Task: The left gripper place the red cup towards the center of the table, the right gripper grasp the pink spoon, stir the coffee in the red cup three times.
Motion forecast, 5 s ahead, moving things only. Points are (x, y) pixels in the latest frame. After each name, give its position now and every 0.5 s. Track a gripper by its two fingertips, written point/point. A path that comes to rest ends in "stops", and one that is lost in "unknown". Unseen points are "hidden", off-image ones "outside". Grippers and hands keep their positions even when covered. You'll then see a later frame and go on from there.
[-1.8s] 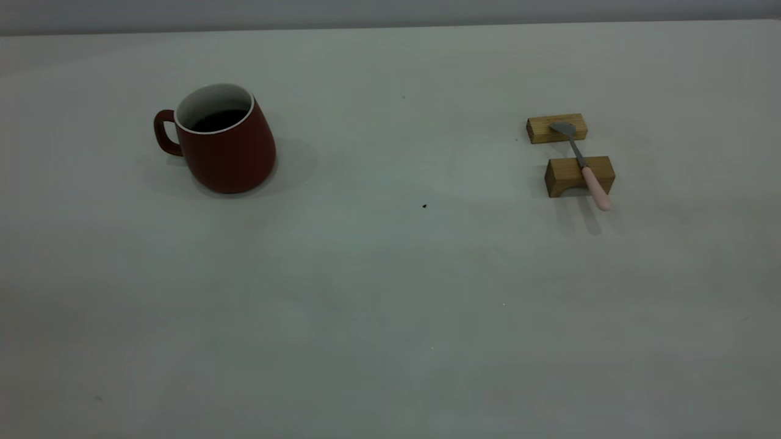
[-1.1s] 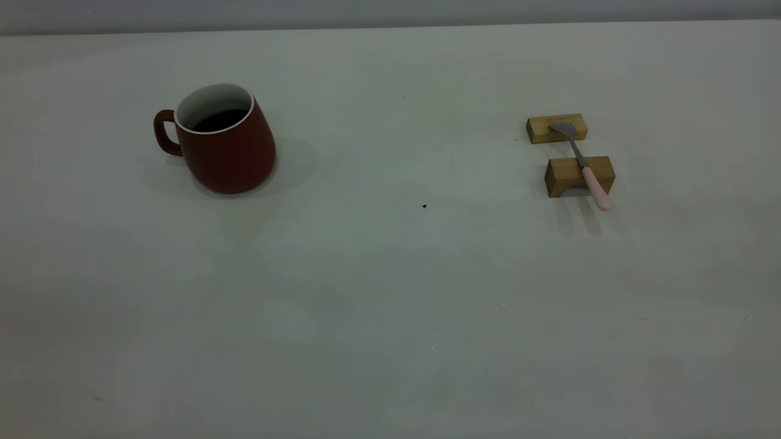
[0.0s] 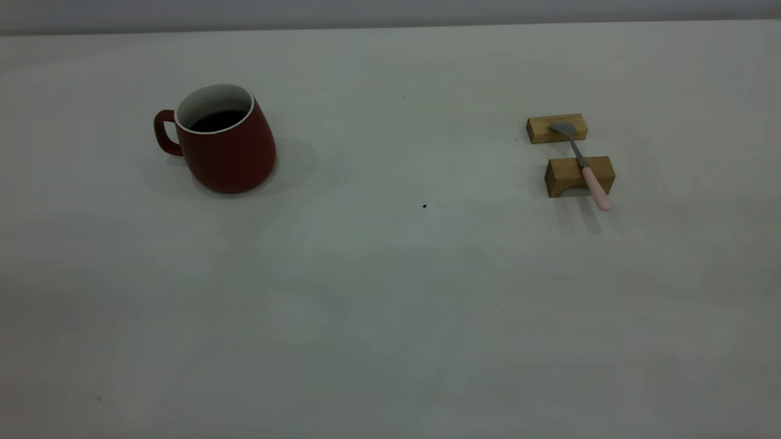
red cup: (220, 139) (220, 139) (220, 139) (220, 139) (223, 138) (230, 136) (295, 129) (346, 129) (365, 129) stops
robot's left gripper: outside outside outside (49, 46)/(80, 74) (147, 92)/(151, 124) (183, 119)/(184, 150) (249, 123)/(256, 153) (318, 118)/(326, 150) (324, 108)/(333, 140) outside outside

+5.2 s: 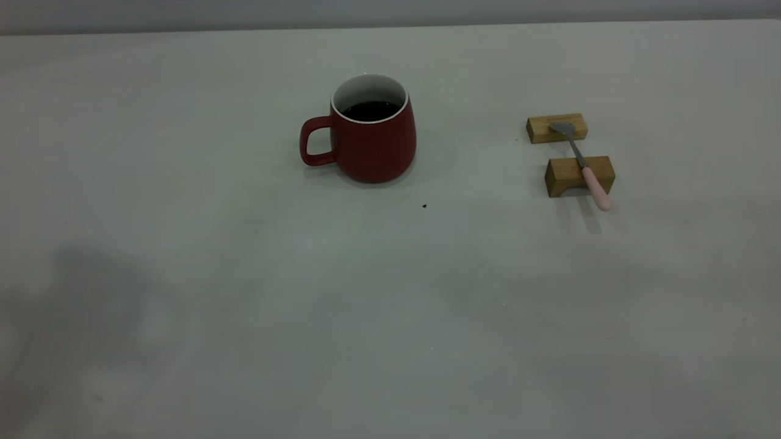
pink-handled spoon: (582, 166) (582, 166) (582, 166) (582, 166) (582, 166) (582, 166) (582, 166) (582, 166) (582, 166) (582, 166) (540, 116)
robot's right gripper: outside outside outside outside outside (780, 56)/outside (620, 102)/(677, 110) (576, 142)/(626, 146) (566, 179)/(615, 183) (563, 209)/(606, 211) (558, 178)/(568, 180)

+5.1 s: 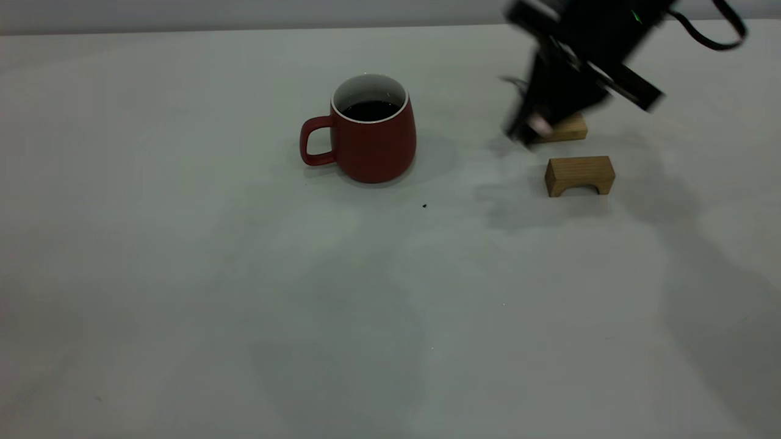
pink-handled spoon: (527, 101) (367, 8) (349, 5) (355, 26) (361, 47) (367, 69) (362, 89) (378, 75) (350, 72) (370, 74) (369, 103)
robot's right gripper: (516, 137)/(526, 143) outside outside (303, 10)/(302, 19) (336, 44)/(335, 52) (328, 31)/(327, 40) (312, 49)/(311, 58) (352, 50)/(351, 58) (314, 34)/(314, 43) (337, 31)/(336, 40) (332, 29)/(339, 73)

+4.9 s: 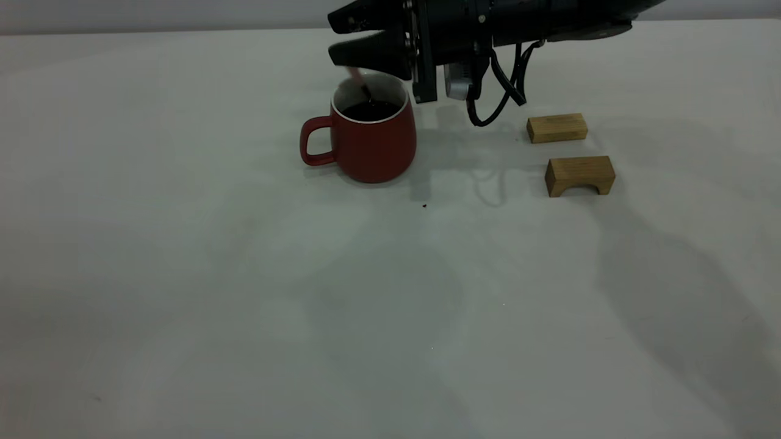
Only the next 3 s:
pink-handled spoon: (369, 96) (370, 124) stops
robot's right gripper: (333, 24)/(334, 59) (378, 48)/(416, 86) outside outside outside outside outside

